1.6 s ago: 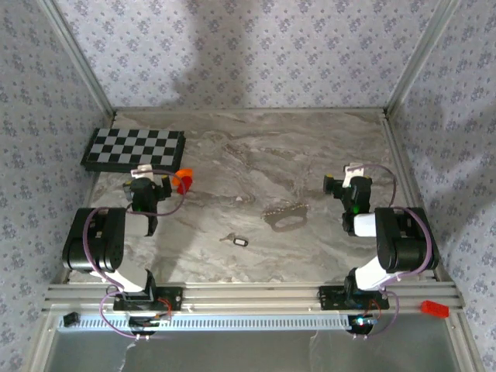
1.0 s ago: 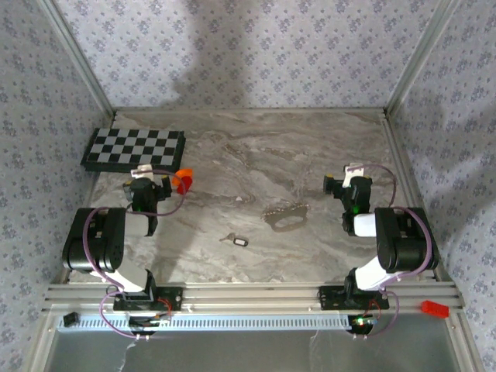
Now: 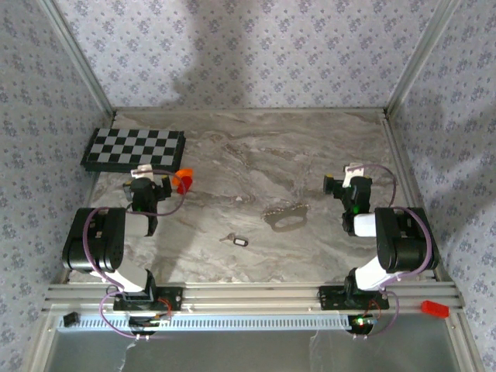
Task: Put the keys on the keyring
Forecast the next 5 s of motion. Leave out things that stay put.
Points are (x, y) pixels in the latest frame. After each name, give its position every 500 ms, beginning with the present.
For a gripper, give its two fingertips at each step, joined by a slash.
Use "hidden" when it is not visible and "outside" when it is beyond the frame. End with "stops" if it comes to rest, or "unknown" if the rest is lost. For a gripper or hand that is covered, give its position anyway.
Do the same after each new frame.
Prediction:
robot's left gripper: (134, 183)/(160, 178) (134, 183)/(160, 178) (134, 183)/(160, 178) (134, 183)/(160, 178) (134, 183)/(160, 178) (134, 183)/(160, 178) (127, 170)/(156, 164) (181, 184)/(206, 183) (237, 214)/(252, 225) (266, 208)/(274, 215) (266, 214)/(271, 220)
robot's right gripper: (331, 176)/(358, 177) (331, 176)/(358, 177) (331, 177)/(357, 178) (331, 177)/(357, 178) (331, 177)/(357, 178) (331, 177)/(357, 178) (313, 169)/(342, 165) (282, 173)/(310, 164) (297, 200)/(321, 200) (305, 202)/(326, 206) (309, 201)/(330, 207)

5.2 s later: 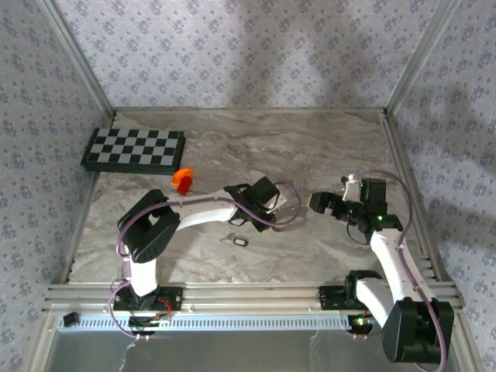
metal keyring plate with rings: (285, 217) (285, 217) (285, 217) (285, 217) (285, 217) (285, 217) (285, 217) (285, 217) (286, 217) (286, 217) (273, 228)
robot's right gripper: (311, 200)/(330, 206) (311, 199)/(331, 205) (312, 199)/(331, 204) (312, 198)/(331, 204) (313, 198)/(332, 203) (314, 197)/(333, 203) (314, 196)/(334, 202) (314, 196)/(333, 202) (314, 196)/(334, 202) (315, 195)/(334, 201) (303, 195)/(320, 194)

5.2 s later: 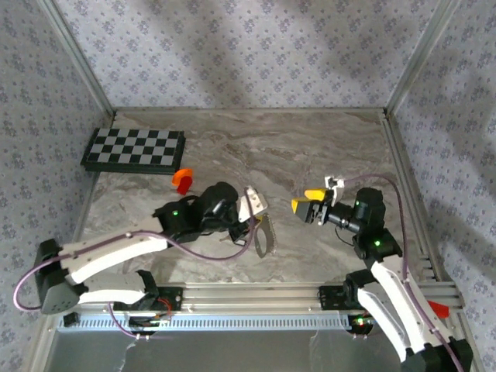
metal keyring plate with rings: (265, 236) (255, 238) (247, 240) (247, 241) (247, 243) (247, 244) (245, 239) (258, 230) stops
robot's left gripper: (259, 216)/(259, 216) (248, 219)/(248, 219) (242, 227)/(242, 227) (241, 229)/(241, 229) (241, 230)/(241, 230) (242, 229)/(242, 229) (242, 224)/(244, 233) (238, 218)/(240, 228) (250, 219)/(252, 227) (245, 216)/(248, 230) (254, 213)/(256, 227)
robot's right gripper: (293, 201)/(305, 193) (271, 231)/(273, 214) (252, 248)/(254, 229) (251, 239)/(253, 223) (248, 236)/(250, 224) (247, 234)/(248, 227) (248, 229)/(248, 229) (261, 213)/(261, 213) (263, 217)/(262, 217) (267, 211)/(267, 210) (265, 213)/(265, 213)

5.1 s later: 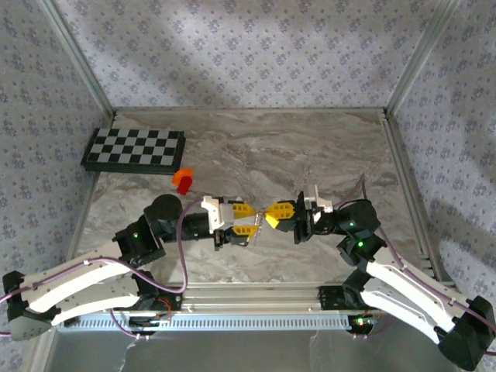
metal keyring plate with rings: (258, 227) (260, 232) (258, 234) (257, 231) (255, 237) (252, 241) (250, 243) (251, 243) (255, 238) (257, 234) (257, 239)
robot's left gripper: (255, 213)/(258, 226) (259, 214)/(260, 221) (260, 218)/(260, 219) (256, 216)/(256, 216) (253, 223)/(253, 224) (250, 228)/(250, 228) (249, 230)/(249, 231) (249, 231)/(249, 231) (242, 223)/(244, 233) (249, 215)/(252, 227) (256, 218)/(257, 225)
robot's right gripper: (265, 214)/(265, 213) (265, 218)/(265, 217) (265, 218)/(265, 218) (265, 233)/(266, 219) (259, 237)/(261, 224) (258, 237)/(261, 224) (254, 235)/(255, 226) (253, 233)/(253, 232) (258, 225)/(258, 224) stops

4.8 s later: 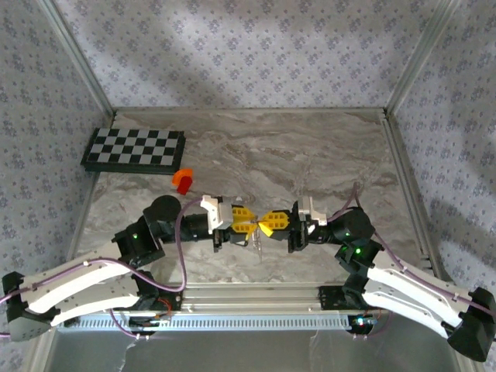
metal keyring plate with rings: (257, 239) (257, 239) (257, 240) (257, 241) (258, 241) (253, 243) (248, 245) (248, 246) (249, 246) (249, 245) (252, 243)
robot's left gripper: (255, 217)/(256, 225) (256, 218)/(257, 225) (255, 220)/(256, 226) (258, 222)/(258, 223) (255, 223)/(255, 224) (248, 227)/(248, 227) (245, 229)/(245, 230) (247, 231)/(247, 231) (246, 231)/(246, 232) (245, 226)/(246, 234) (242, 223)/(244, 234)
robot's right gripper: (260, 223)/(260, 222) (260, 223)/(260, 222) (260, 223)/(260, 222) (261, 224)/(261, 224) (260, 237)/(262, 224) (254, 241)/(256, 231) (254, 236)/(256, 227) (252, 233)/(252, 230) (251, 234)/(252, 229) (251, 232)/(251, 231) (257, 226)/(258, 225)

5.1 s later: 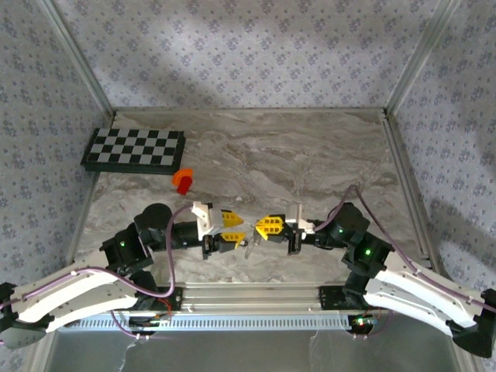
metal keyring plate with rings: (253, 243) (252, 244) (252, 244) (250, 240) (236, 235) (221, 239) (218, 243) stops
key with black tag: (235, 239) (235, 239) (235, 239) (235, 239) (235, 239) (235, 239) (235, 239) (235, 239) (235, 239) (235, 239) (245, 238)
robot's left gripper: (243, 222)/(245, 233) (248, 223)/(249, 230) (251, 227)/(251, 227) (248, 225)/(248, 226) (232, 219)/(232, 220) (219, 226)/(219, 226) (214, 226)/(214, 227) stops
robot's right gripper: (257, 227)/(257, 226) (254, 229)/(254, 229) (253, 229)/(253, 228) (255, 234)/(258, 218) (263, 201)/(275, 190) (247, 220)/(260, 212) (233, 232)/(243, 225) (228, 238)/(234, 233) (231, 239)/(234, 237) (233, 239)/(233, 238) (247, 238)/(248, 238)

